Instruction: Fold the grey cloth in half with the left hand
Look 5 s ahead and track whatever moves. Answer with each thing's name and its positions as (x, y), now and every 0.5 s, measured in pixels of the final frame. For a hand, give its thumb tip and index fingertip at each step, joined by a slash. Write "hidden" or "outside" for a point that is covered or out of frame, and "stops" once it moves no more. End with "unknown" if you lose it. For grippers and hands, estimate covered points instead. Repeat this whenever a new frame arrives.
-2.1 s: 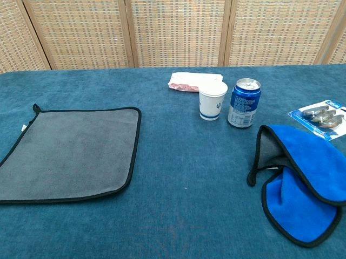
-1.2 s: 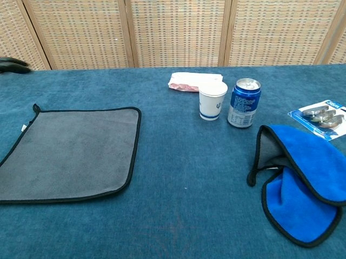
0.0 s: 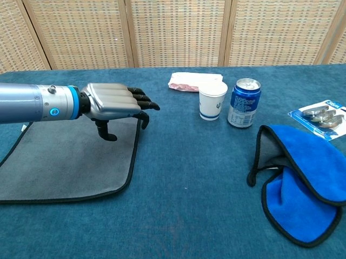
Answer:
grey and green cloth: (70, 155) (70, 155) (70, 155) (69, 155) (68, 155) (65, 154) (58, 154) (48, 153) (42, 153) (38, 153) (38, 153)
five-fingered robot hand: (116, 139)/(144, 128) (121, 147)/(147, 138) (122, 148)/(135, 143) (122, 145)/(131, 141) (124, 143)/(128, 140) (117, 140)/(121, 138) (87, 136)/(91, 133) (51, 137)/(55, 134) (24, 141)/(28, 137) (12, 141)/(18, 135) (16, 142)/(39, 134)

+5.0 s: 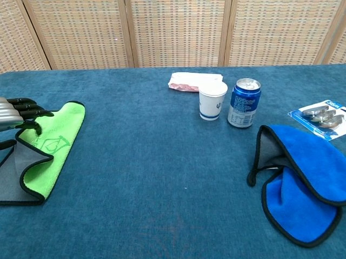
five-fingered robot hand: (16, 142)/(39, 134) (12, 149)/(56, 120) (30, 153)/(67, 131) (35, 161)/(66, 147) (29, 162)/(57, 151) (35, 167)/(58, 159) (36, 168)/(49, 161) (36, 167)/(45, 161) (36, 165)/(40, 161) (27, 163)/(31, 160) (8, 164)/(10, 162)

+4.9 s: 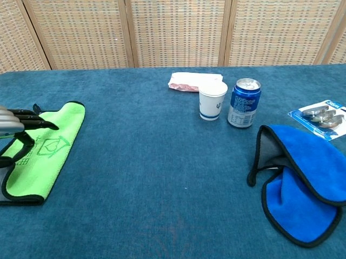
five-fingered robot hand: (10, 162)/(14, 160) (1, 170)/(1, 167) (0, 167)/(1, 163) (7, 138)/(10, 129) (27, 117)/(35, 110) (35, 111)/(42, 106) (38, 117)/(42, 111) (40, 120)/(44, 113) (41, 119)/(40, 114) (36, 114)/(33, 110) (34, 111)/(39, 89)

